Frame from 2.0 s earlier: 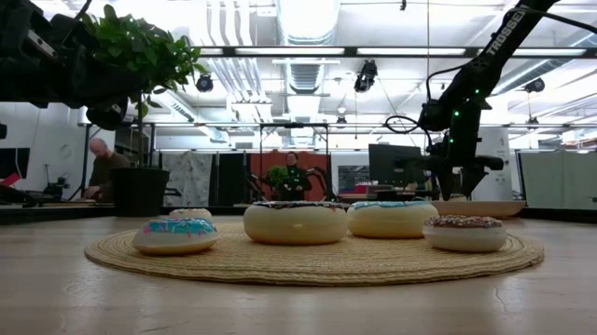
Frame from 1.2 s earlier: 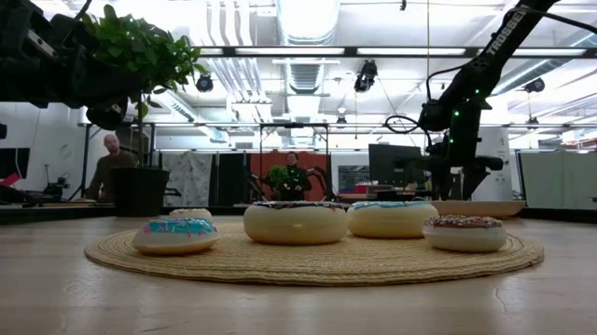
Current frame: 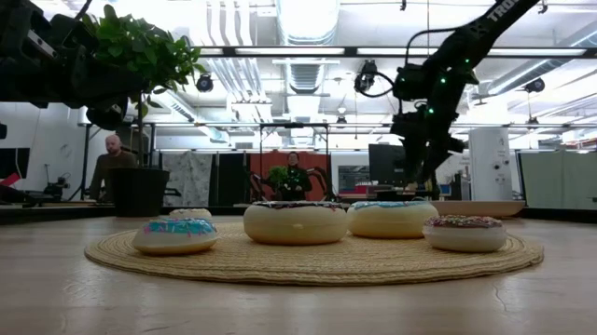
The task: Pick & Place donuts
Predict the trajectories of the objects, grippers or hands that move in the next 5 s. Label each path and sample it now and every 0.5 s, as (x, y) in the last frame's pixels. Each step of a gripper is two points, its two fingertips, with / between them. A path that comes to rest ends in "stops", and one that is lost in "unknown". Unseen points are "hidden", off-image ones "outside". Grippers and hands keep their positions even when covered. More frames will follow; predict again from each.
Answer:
robot's right gripper: (407, 178)/(420, 180) (393, 166)/(399, 168) (384, 139)/(383, 143) (386, 130)/(380, 137) (395, 121)/(384, 130) (415, 100)/(397, 117) (483, 69)/(434, 92) (505, 17)/(435, 55) (493, 66)/(422, 95) (508, 145)/(433, 156) (524, 185)/(447, 186)

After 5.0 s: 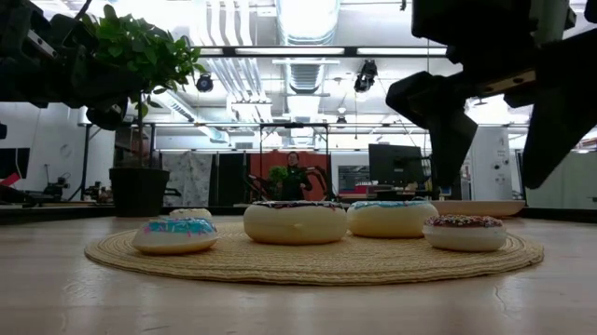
small chocolate sprinkled donut: (465, 234) (465, 234) (465, 234) (465, 234) (465, 234) (465, 234) (465, 234) (465, 234) (465, 234) (464, 234) (459, 218)
robot's right gripper: (523, 185)/(446, 187) (502, 167)/(428, 172) (483, 187)/(419, 188) (497, 201)/(426, 200) (515, 206)/(436, 204) (507, 211)/(430, 207) (508, 218)/(431, 212) (507, 229)/(432, 221) (501, 237)/(431, 228) (496, 237)/(430, 228) (489, 236)/(435, 228)

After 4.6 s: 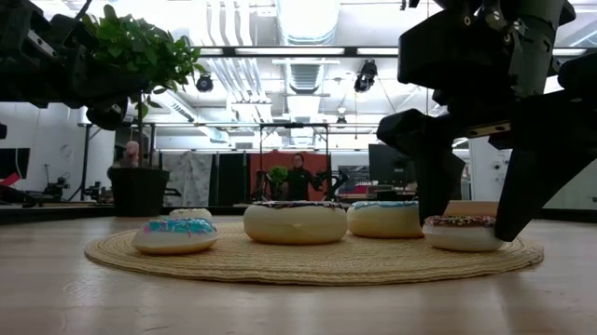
small chocolate sprinkled donut: (464, 234) (458, 215) (452, 197) (425, 168) (384, 131) (368, 149) (377, 160) (392, 168) (414, 180) (425, 183) (434, 184)
robot's right gripper: (496, 237)/(430, 228) (488, 236)/(435, 228) (487, 224)/(436, 219) (428, 128)/(390, 137) (393, 129)/(375, 135) (369, 148)/(365, 151) (372, 158)/(376, 160) (388, 169)/(394, 170) (410, 181)/(418, 181) (422, 183)/(432, 184) (433, 185)/(444, 185)

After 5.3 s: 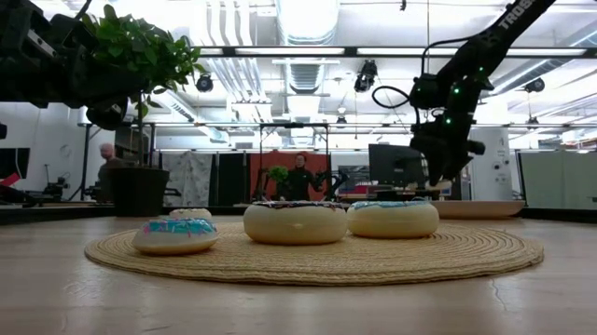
small chocolate sprinkled donut: (438, 185) (437, 194) (436, 200) (435, 203) (435, 204) (435, 205) (435, 206) (435, 206) hidden hidden hidden
robot's right gripper: (432, 186)/(443, 185) (433, 201)/(444, 199) (429, 200)/(439, 198) (430, 207)/(440, 205) (429, 207)/(439, 205) (430, 207)/(440, 205) (430, 207)/(440, 205) (430, 207)/(440, 205) (429, 207)/(440, 205) (427, 207)/(443, 204) (419, 194)/(435, 193)

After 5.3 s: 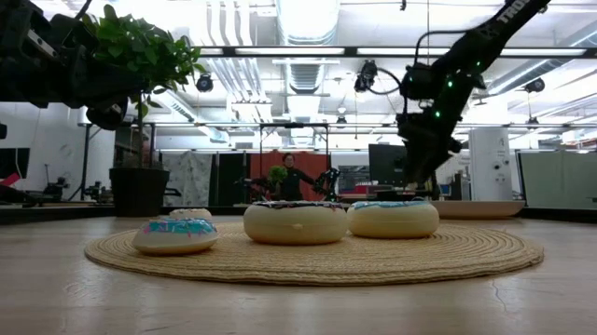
robot's right gripper: (407, 178)/(420, 179) (393, 152)/(402, 158) (391, 139)/(391, 150) (396, 111)/(385, 129) (374, 79)/(367, 106) (372, 99)/(363, 124) (398, 149)/(383, 164) (397, 161)/(384, 171) (385, 139)/(379, 152) (398, 173)/(391, 179) (391, 172)/(390, 179)

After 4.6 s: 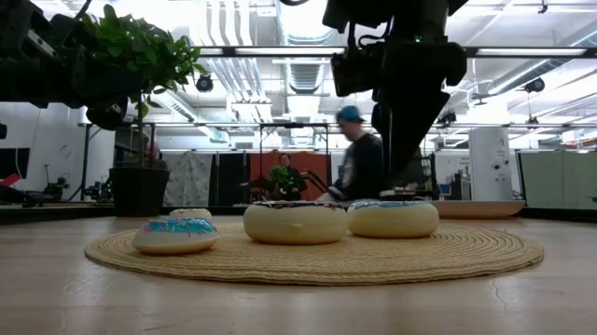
small blue sprinkled donut: (175, 236) (175, 236) (175, 236) (175, 236) (175, 236) (175, 236) (175, 236) (179, 236) (182, 236) (189, 236) (190, 236)
robot's right gripper: (396, 172)/(390, 179) (389, 170)/(389, 178) (396, 180)/(396, 186) (396, 193)/(397, 197) (389, 200)/(393, 202) (389, 207)/(393, 208) (391, 216)/(395, 216) (396, 224)/(400, 222) (394, 223)/(397, 222) (395, 222)/(397, 221) (377, 185)/(381, 189)

